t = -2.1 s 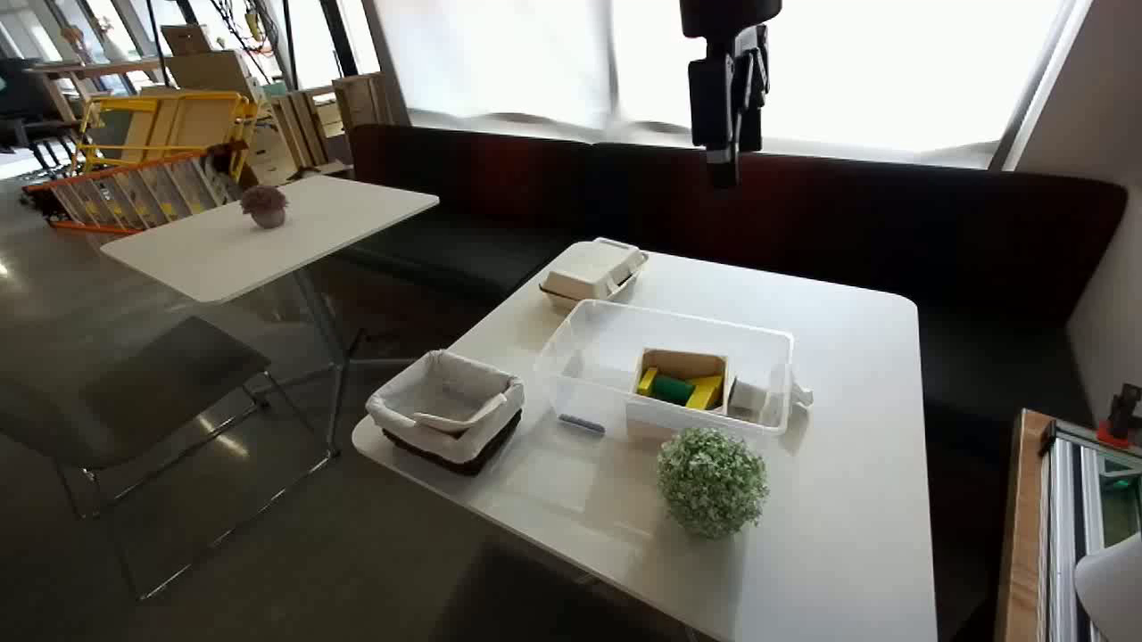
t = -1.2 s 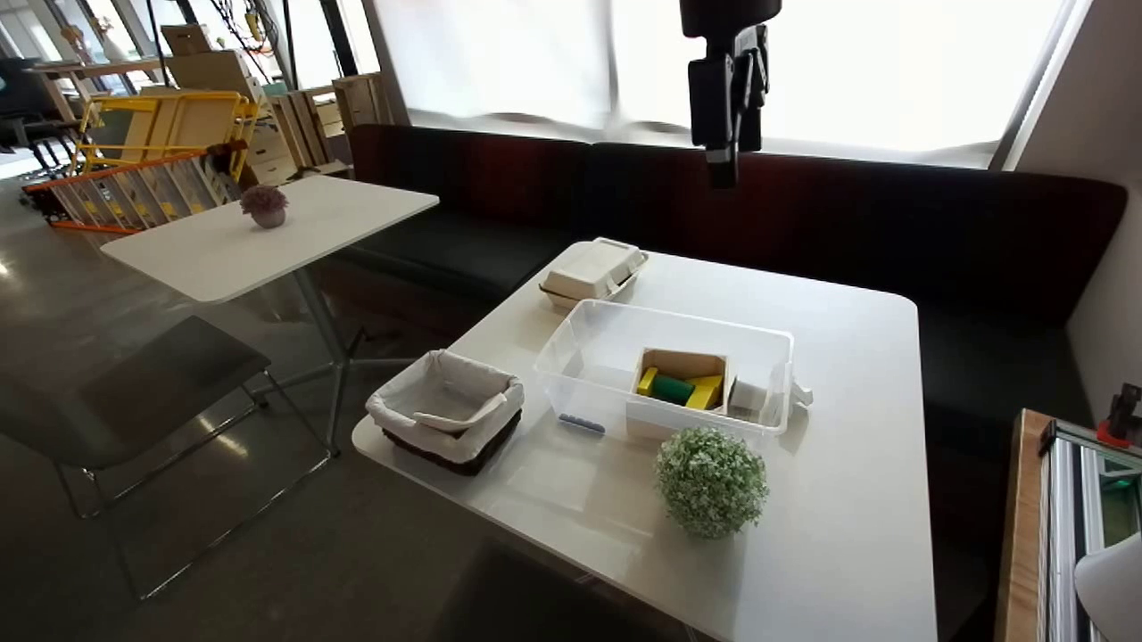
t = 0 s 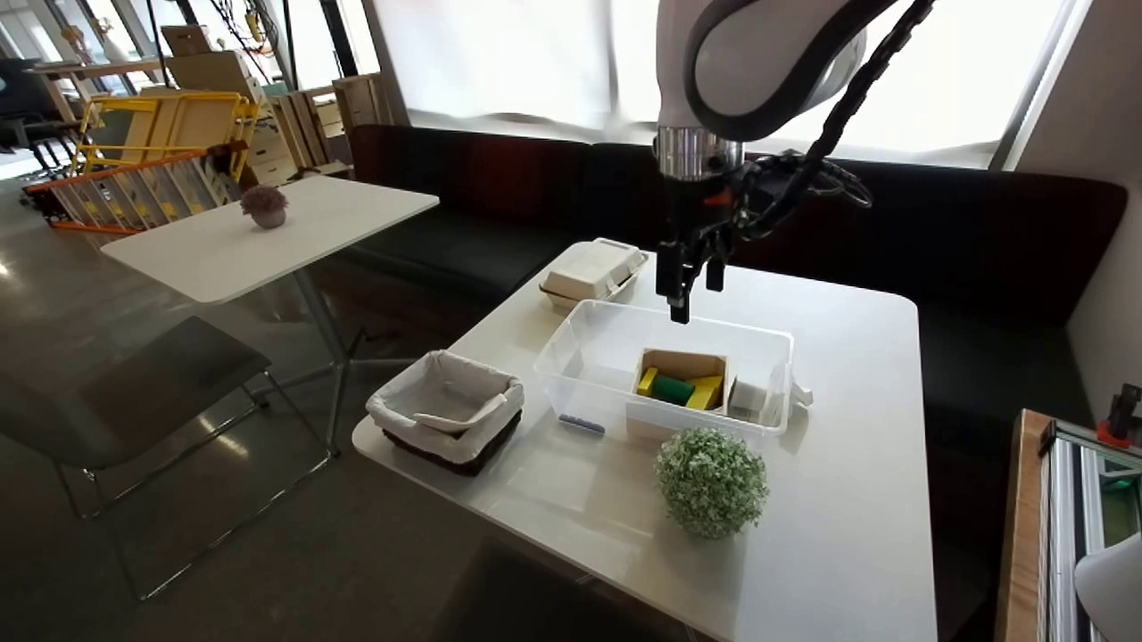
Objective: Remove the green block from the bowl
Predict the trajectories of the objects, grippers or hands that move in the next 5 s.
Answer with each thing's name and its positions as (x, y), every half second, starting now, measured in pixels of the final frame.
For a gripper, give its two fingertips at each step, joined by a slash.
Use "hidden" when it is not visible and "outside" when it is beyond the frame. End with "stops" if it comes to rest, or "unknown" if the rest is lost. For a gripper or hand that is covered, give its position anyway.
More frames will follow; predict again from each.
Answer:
green cylindrical block: (671, 389) (671, 389) (671, 389) (671, 389) (671, 389) (671, 389) (671, 387) (669, 387) (669, 387) (668, 385) (660, 340)
gripper: (713, 288)/(682, 318) (711, 315)/(680, 345) (709, 314)/(678, 343) (698, 337)/(665, 364) (701, 356)/(667, 384) (694, 367)/(661, 392) (676, 366)/(647, 389) (672, 372)/(651, 390) (673, 378)/(656, 396) (666, 378)/(657, 388) (657, 335)/(646, 344)

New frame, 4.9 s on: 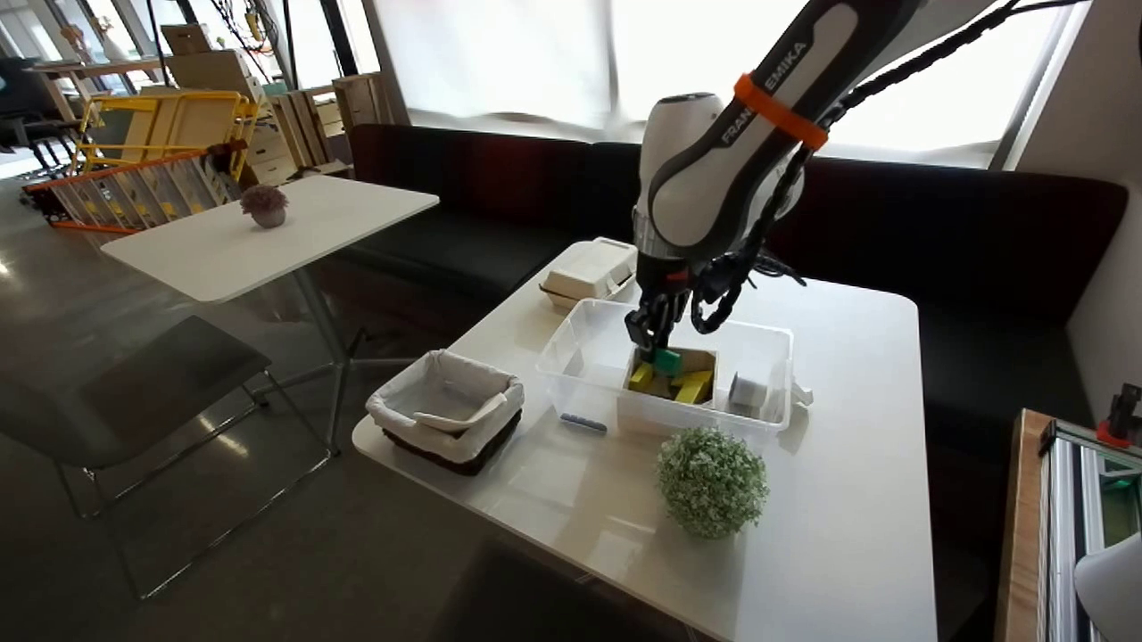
green cylindrical block: (660, 358) (662, 292) (712, 259) (728, 248) (734, 241) (750, 258) (745, 290) (742, 301) stops
gripper: (658, 351)/(648, 361) (660, 282)/(647, 288) (711, 250)/(699, 257) (722, 245)/(711, 253) (732, 228)/(723, 236) (748, 252)/(743, 261) (741, 285)/(737, 294) (739, 294)/(734, 303) (737, 295)/(732, 305) (743, 283)/(732, 306) (753, 278)/(740, 302)

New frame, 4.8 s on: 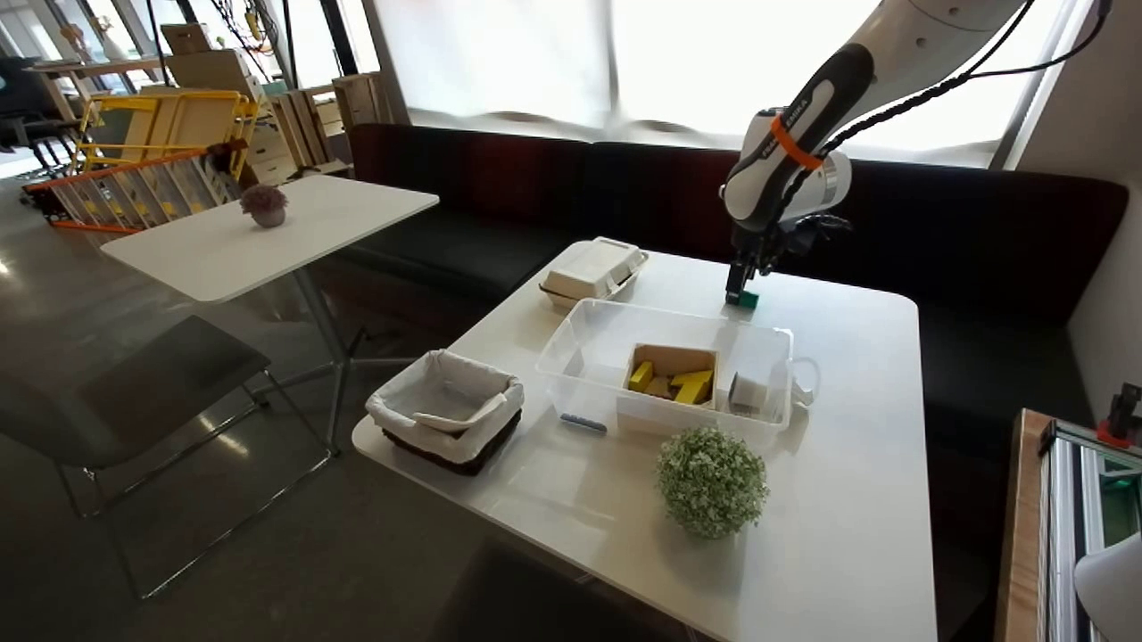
gripper: (747, 279)/(734, 303) (769, 276)/(754, 300) (770, 274)/(755, 297) (775, 284)/(760, 306) (763, 285)/(749, 308) (765, 288)/(750, 312) (765, 286)/(749, 310) (758, 287)/(743, 310) (743, 289)/(728, 313) (737, 284)/(719, 308) (734, 280)/(716, 305)

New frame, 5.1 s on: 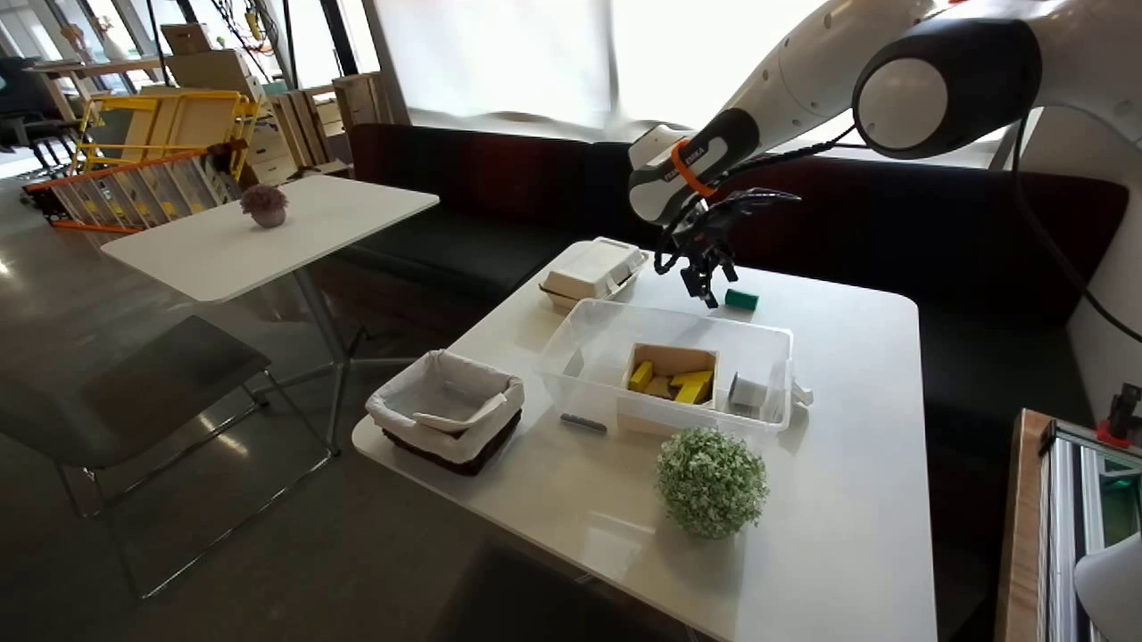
green cylindrical block: (740, 301) (740, 301) (740, 301) (740, 301) (740, 301) (740, 301) (740, 301) (739, 292) (729, 276) (707, 262) (689, 263)
gripper: (734, 280)/(716, 305) (748, 276)/(728, 301) (756, 279)/(737, 305) (748, 283)/(730, 309) (752, 284)/(739, 304) (749, 288)/(740, 306) (745, 293)/(741, 302) (741, 291)/(737, 298) (738, 271)/(735, 275) (705, 263)/(704, 266) (689, 262)/(689, 264)

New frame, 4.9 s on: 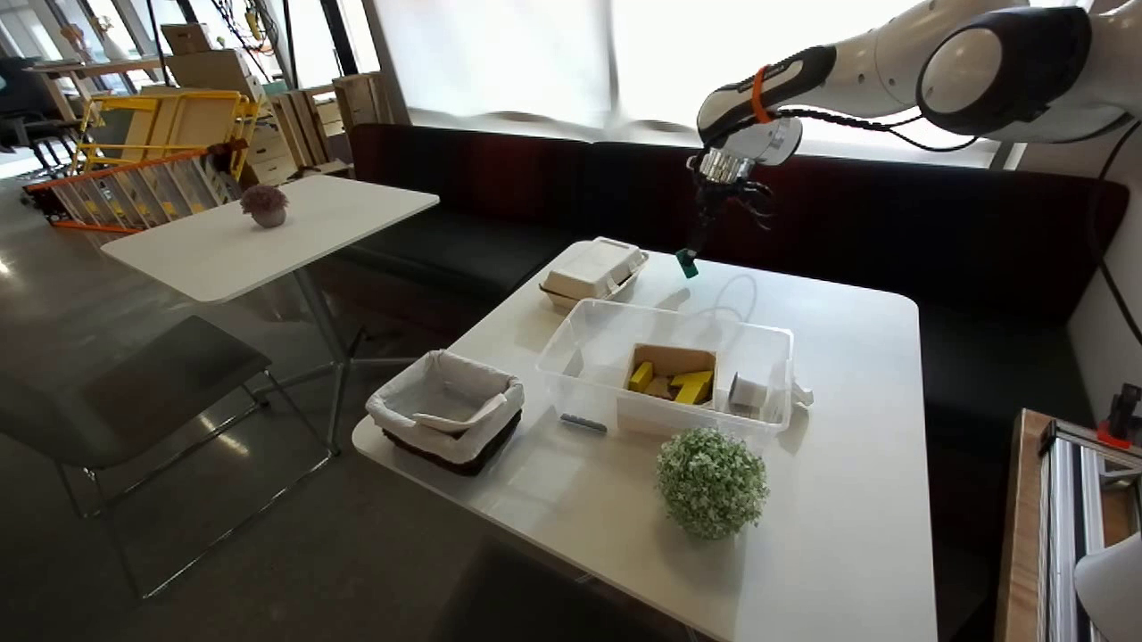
gripper: (689, 264)/(689, 267) (701, 267)/(703, 270) (701, 270)/(704, 272) (693, 268)/(697, 271) (689, 271)/(694, 275) (684, 275)/(691, 280) (683, 275)/(689, 281) (682, 279)/(689, 285) (683, 263)/(701, 278) (700, 230)/(713, 248) (723, 199)/(733, 220)

